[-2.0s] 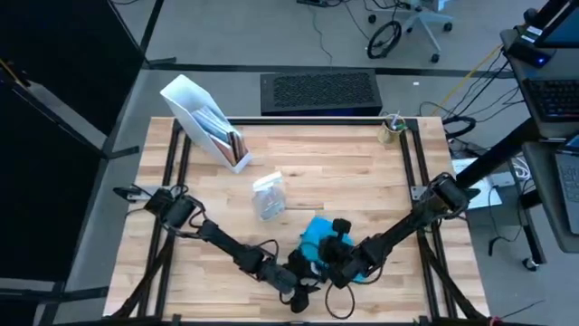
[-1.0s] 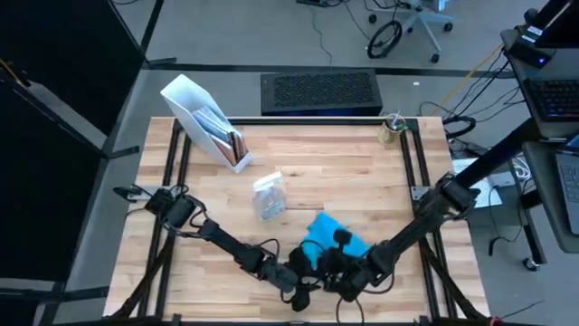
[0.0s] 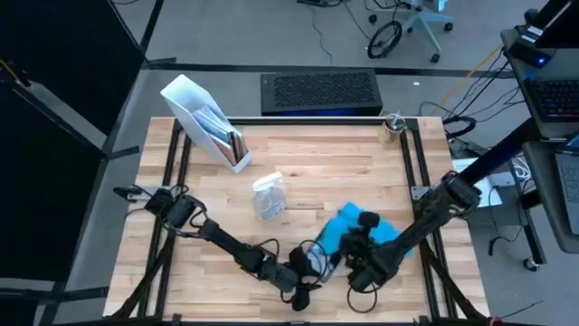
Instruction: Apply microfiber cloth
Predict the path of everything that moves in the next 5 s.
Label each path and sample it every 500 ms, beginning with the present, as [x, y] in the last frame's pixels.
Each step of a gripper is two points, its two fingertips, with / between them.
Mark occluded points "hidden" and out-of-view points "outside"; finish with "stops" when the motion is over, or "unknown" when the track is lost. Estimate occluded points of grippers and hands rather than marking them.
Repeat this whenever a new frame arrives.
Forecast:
blue microfiber cloth: [361, 235] [337, 250] [331, 255] [340, 247] [352, 239] [351, 243] [350, 247] [360, 241] [348, 247] [341, 255] [354, 246]
right gripper: [344, 239]/[341, 243] [324, 254]/[322, 257] [316, 259]/[314, 263] [326, 252]/[323, 256] [340, 243]/[337, 247] [341, 248]/[338, 252] [338, 254]/[335, 258] [347, 245]/[344, 248] [335, 250]/[333, 254] [324, 254]/[321, 257] [334, 245]/[331, 249]

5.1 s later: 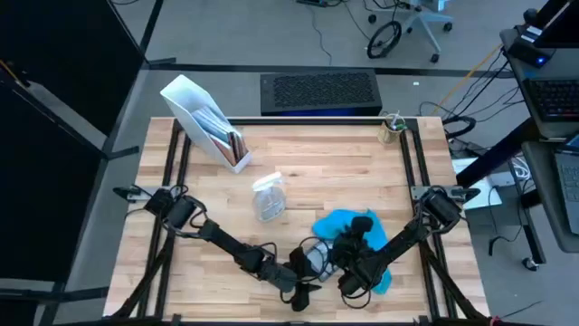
blue microfiber cloth: [357, 244] [377, 244] [387, 246] [382, 245] stops
teal tablet: [328, 253] [329, 253] [329, 254] [329, 254] [329, 259] [320, 256] [313, 251] [311, 253] [314, 254] [317, 256] [318, 257]
left gripper: [317, 268]/[322, 287] [315, 269]/[320, 288] [311, 268]/[315, 283] [310, 254]/[313, 267] [309, 254]/[311, 267] [310, 266]/[313, 279] [301, 261]/[303, 275] [297, 261]/[297, 275] [307, 258]/[307, 271] [311, 243]/[312, 256] [310, 237]/[312, 249]
right gripper: [337, 243]/[335, 246] [361, 237]/[358, 241] [381, 239]/[375, 248] [364, 258]/[355, 267] [351, 269]/[342, 278] [342, 262]/[334, 269] [337, 256]/[330, 262] [337, 255]/[330, 261] [352, 244]/[344, 252] [372, 237]/[363, 247] [374, 247]/[369, 254]

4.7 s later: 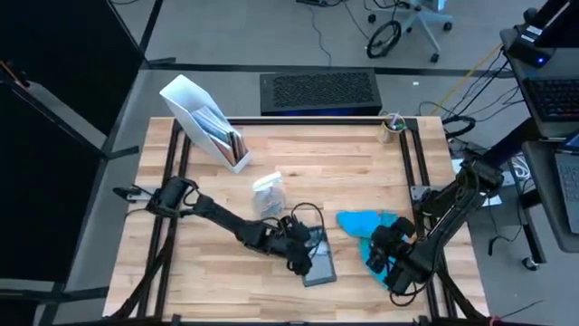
blue microfiber cloth: [379, 244] [379, 247] [343, 271] [332, 276] [337, 269] [347, 256] [341, 245] [361, 241] [382, 244] [391, 250] [394, 252]
teal tablet: [317, 256] [318, 258] [318, 257] [321, 254] [326, 249] [327, 245] [327, 244] [327, 243] [325, 246] [321, 252] [320, 252]
left gripper: [309, 236]/[311, 248] [311, 238]/[313, 249] [312, 238]/[314, 249] [312, 238]/[314, 249] [311, 238]/[313, 249] [311, 238]/[313, 249] [311, 238]/[313, 249] [311, 238]/[313, 249] [307, 244]/[310, 257] [301, 254]/[304, 271] [299, 265]/[303, 281]
right gripper: [378, 237]/[369, 248] [372, 254]/[368, 257] [336, 275]/[333, 279] [328, 280]/[325, 285] [338, 275]/[335, 280] [349, 258]/[346, 262] [344, 247]/[341, 251] [361, 246]/[357, 250] [383, 246]/[379, 250] [395, 243]/[390, 249] [361, 227]/[352, 241]

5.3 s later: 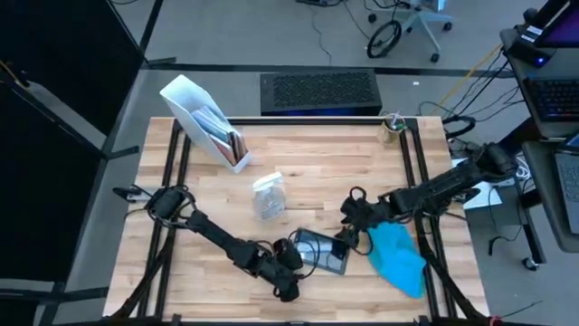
teal tablet: [320, 252] [324, 249] [326, 254] [326, 255] [327, 243] [327, 228] [324, 224] [328, 214] [327, 211] [318, 215] [311, 208]
left gripper: [301, 262]/[304, 276] [305, 253]/[309, 266] [307, 247]/[310, 261] [305, 245]/[309, 262] [303, 231]/[307, 248] [301, 215]/[304, 230] [303, 205]/[306, 219] [306, 205]/[310, 220] [310, 210]/[313, 222] [313, 214]/[315, 220] [309, 205]/[308, 210]
right gripper: [344, 230]/[337, 238] [335, 236]/[328, 246] [330, 238]/[327, 246] [333, 239]/[331, 246] [332, 232]/[330, 239] [331, 224]/[328, 229] [330, 221]/[327, 226] [331, 211]/[329, 217] [328, 207]/[325, 216] [323, 208]/[318, 224] [346, 200]/[348, 214]

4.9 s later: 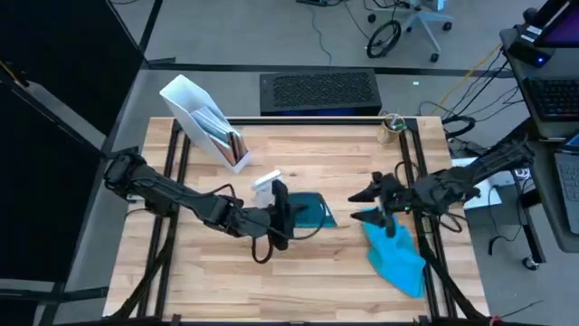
teal tablet: [310, 210] [314, 200] [311, 199] [312, 197] [314, 198] [316, 202] [315, 197] [323, 195] [333, 194] [348, 175] [325, 177]
left gripper: [308, 206]/[308, 212] [314, 197]/[312, 204] [313, 196]/[310, 203] [313, 194]/[310, 201] [314, 195]/[312, 202] [317, 199]/[314, 205] [316, 196]/[313, 203] [306, 183]/[300, 195] [295, 168]/[285, 187] [248, 145]/[258, 154] [248, 171]/[255, 183]
right gripper: [347, 199]/[350, 216] [338, 201]/[342, 210] [329, 201]/[332, 209] [332, 197]/[335, 206] [326, 208]/[332, 204] [315, 213]/[320, 212] [309, 209]/[313, 211] [318, 208]/[321, 210] [329, 208]/[332, 209] [342, 187]/[345, 190] [324, 187]/[324, 190]

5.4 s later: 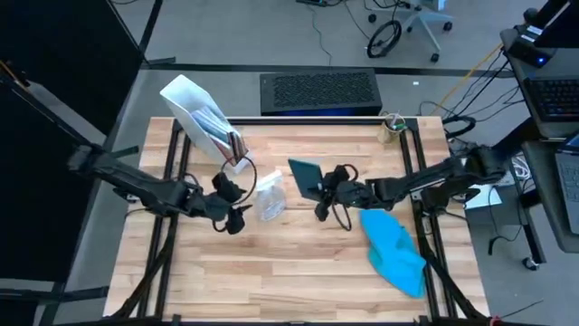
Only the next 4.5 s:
teal tablet: [307, 179] [302, 182] [314, 176] [319, 173] [319, 170] [317, 168] [317, 168] [314, 169] [303, 170] [286, 172]
clear spray bottle: [270, 196] [274, 200] [276, 204] [276, 204] [276, 204] [276, 204] [277, 204] [279, 206] [279, 210] [280, 212]
left gripper: [248, 191]/[252, 206] [262, 204]/[266, 220] [264, 201]/[267, 219] [262, 191]/[267, 215] [261, 189]/[267, 216] [264, 181]/[267, 210] [270, 175]/[270, 205] [274, 178]/[275, 209] [281, 182]/[278, 212] [283, 184]/[281, 213]
right gripper: [310, 187]/[308, 190] [305, 188]/[302, 191] [319, 181]/[316, 185] [323, 178]/[320, 182] [323, 176]/[320, 180] [323, 174]/[320, 177] [322, 174]/[319, 177] [320, 174]/[317, 177] [307, 173]/[304, 177] [289, 172]/[288, 177]

